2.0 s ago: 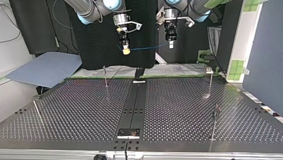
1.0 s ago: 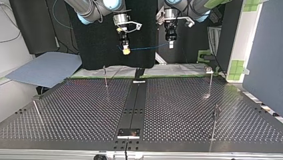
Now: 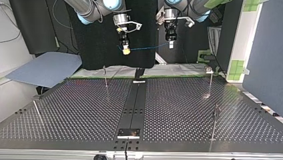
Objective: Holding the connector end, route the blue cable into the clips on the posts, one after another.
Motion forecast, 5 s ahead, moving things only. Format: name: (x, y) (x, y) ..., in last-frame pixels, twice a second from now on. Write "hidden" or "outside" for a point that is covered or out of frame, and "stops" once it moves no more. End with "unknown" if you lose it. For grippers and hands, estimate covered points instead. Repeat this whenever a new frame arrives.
robot's right gripper: (127, 51) (127, 51) (127, 51) (126, 51) (127, 51) (127, 51) (128, 48) (130, 46) (130, 46) (130, 47) (128, 60)

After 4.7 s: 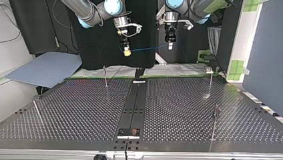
blue cable: (153, 48) (155, 56) (161, 64) (169, 69) (176, 74) (183, 80) (188, 85) (192, 89) (195, 93) (198, 98) (199, 101)
robot's left gripper: (169, 47) (174, 52) (182, 60) (194, 75) (213, 80) (215, 80) (222, 87) (221, 87) (230, 101) (235, 104) (235, 108)
robot's right gripper: (128, 52) (128, 65) (131, 70) (135, 70) (140, 78) (144, 85) (150, 89) (155, 94) (156, 97) (156, 100) (154, 100)

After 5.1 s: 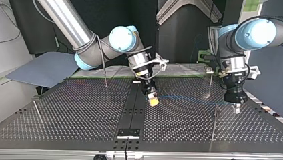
blue cable: (199, 102) (198, 103) (198, 103) (197, 103) (196, 105) (194, 108) (192, 110) (193, 110) (194, 109) (195, 109) (195, 105)
robot's left gripper: (236, 110) (242, 115) (235, 116) (237, 119) (237, 122) (233, 120) (234, 121) (236, 124) (237, 128) (232, 127) (239, 135)
robot's right gripper: (154, 100) (152, 100) (149, 102) (147, 105) (144, 109) (138, 113) (129, 116) (127, 120) (131, 121) (136, 117) (137, 116)

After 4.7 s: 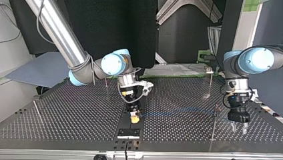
blue cable: (195, 109) (195, 103) (195, 108) (195, 113) (195, 115) (195, 116) (195, 115) stops
robot's left gripper: (239, 130) (235, 133) (237, 127) (232, 118) (224, 107) (217, 99) (218, 91) (207, 82) (211, 84) (214, 97) (219, 100)
robot's right gripper: (136, 117) (137, 116) (137, 115) (137, 115) (137, 115) (137, 116) (137, 116) (140, 114) stops

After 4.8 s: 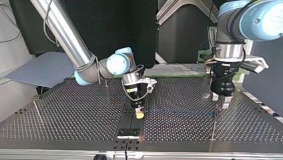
robot's left gripper: (220, 101) (215, 99) (213, 98) (216, 99) (220, 99) (220, 99) (218, 99) (218, 99) (217, 99) (209, 98) (207, 97)

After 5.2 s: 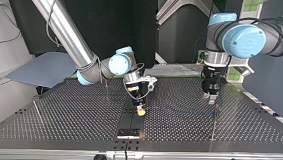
robot's left gripper: (208, 97) (202, 94) (197, 100) (199, 105) (197, 107) (199, 112) (195, 113) (196, 115) (196, 115) stops

